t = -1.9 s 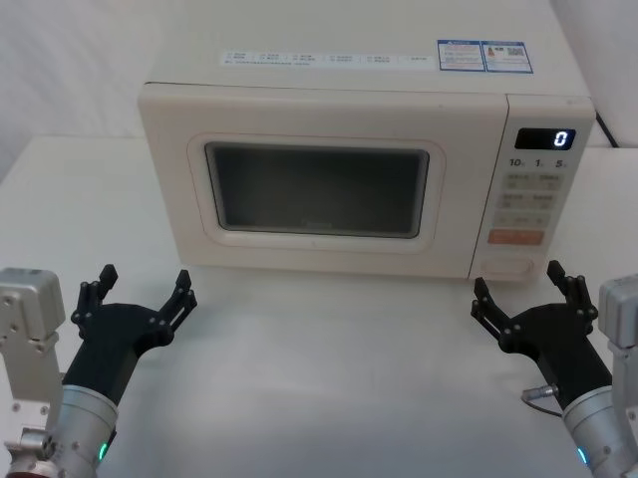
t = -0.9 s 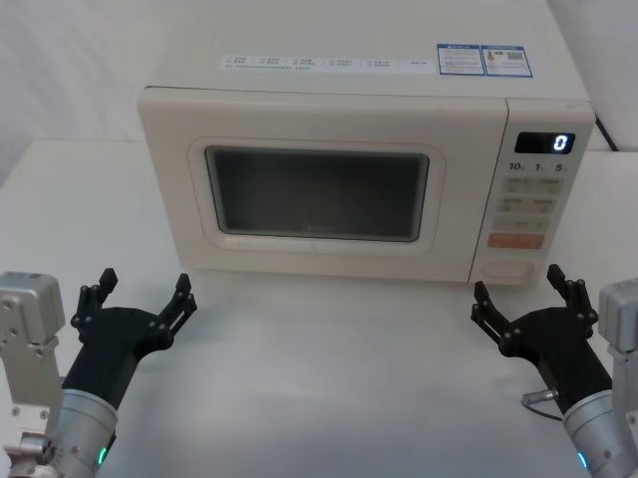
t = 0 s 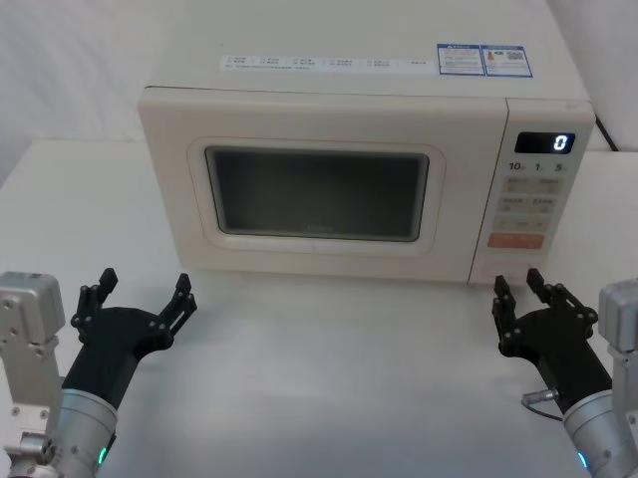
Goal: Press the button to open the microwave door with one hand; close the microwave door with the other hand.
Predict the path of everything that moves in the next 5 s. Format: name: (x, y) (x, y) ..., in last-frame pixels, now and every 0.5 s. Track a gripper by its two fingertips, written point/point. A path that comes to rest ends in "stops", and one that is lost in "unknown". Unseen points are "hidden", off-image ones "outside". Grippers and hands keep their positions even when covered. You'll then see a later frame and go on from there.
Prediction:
cream microwave door: (323, 183) (323, 183) (323, 183) (323, 183) (323, 183) (323, 183) (323, 183) (323, 183) (323, 183) (323, 183) (303, 230)
right gripper: (499, 279)/(532, 272) (514, 279)/(523, 278) (514, 278)/(523, 277) (514, 279)/(523, 278) (514, 281)/(523, 280) (511, 279)/(520, 279) (507, 273)/(516, 273) (505, 266)/(513, 266) (504, 262)/(513, 262) stops

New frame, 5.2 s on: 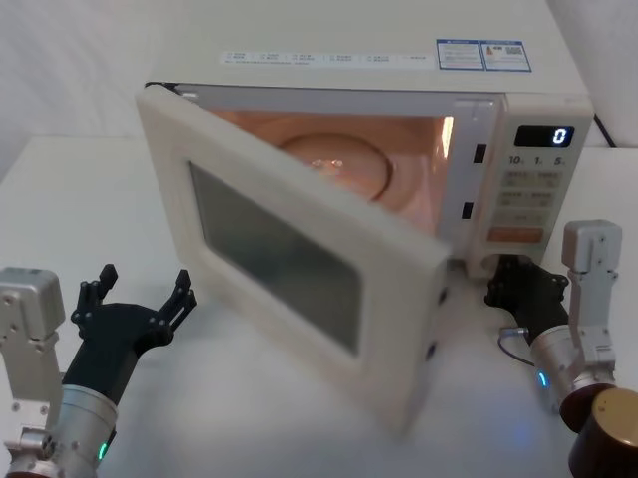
cream microwave door: (293, 253) (203, 283) (206, 285) stops
right gripper: (503, 257)/(512, 257) (514, 258)/(523, 258) (517, 267)/(528, 266) (519, 277)/(533, 273) (524, 280)/(563, 271) (522, 283)/(584, 270) stops

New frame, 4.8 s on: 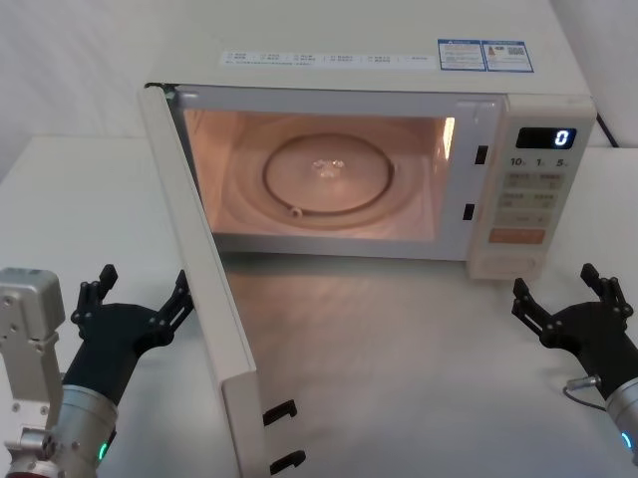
left gripper: (111, 268)/(183, 273) (111, 269)/(183, 274) (111, 271)/(183, 276) (116, 273)/(176, 277) (129, 275)/(161, 277) (140, 277)/(150, 278) (140, 276)/(150, 277) (136, 274)/(146, 275) (110, 264)/(121, 266) (80, 252)/(91, 255) (101, 207)/(112, 212)

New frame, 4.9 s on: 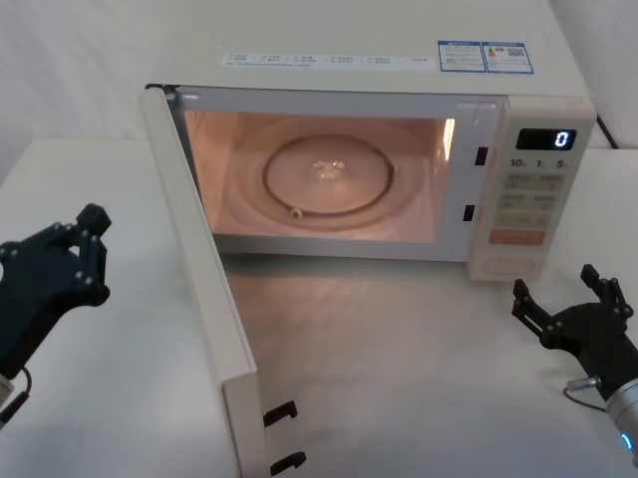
cream microwave door: (209, 287) (209, 287) (241, 288) (277, 265) (305, 241) (317, 218) (322, 201) (323, 191) (325, 187) stops
left gripper: (91, 207)/(102, 212) (143, 207)/(153, 213) (184, 200)/(194, 206) (235, 186)/(245, 192) (275, 174)/(285, 179) (298, 163)/(308, 168) (316, 150)/(325, 155) (322, 139)/(331, 144) (324, 134)/(333, 138) (324, 131)/(333, 136) (325, 128)/(334, 133)

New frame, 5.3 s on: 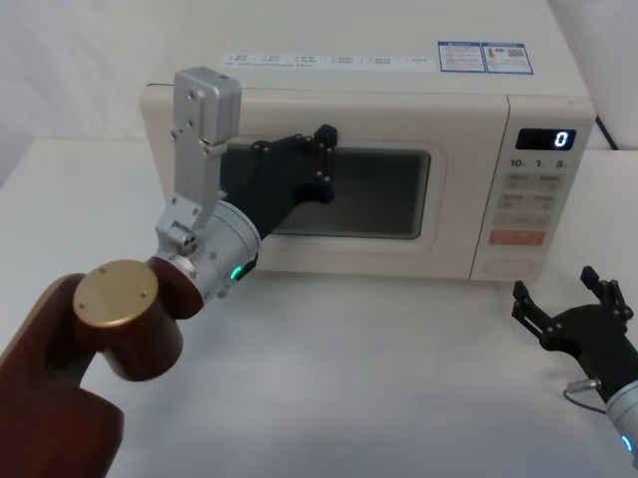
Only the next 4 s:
left gripper: (325, 126)/(334, 131) (288, 145)/(310, 152) (251, 163)/(286, 173) (207, 183)/(259, 198) (163, 208)/(232, 226) (145, 238)/(214, 252) (140, 255)/(209, 268) stops

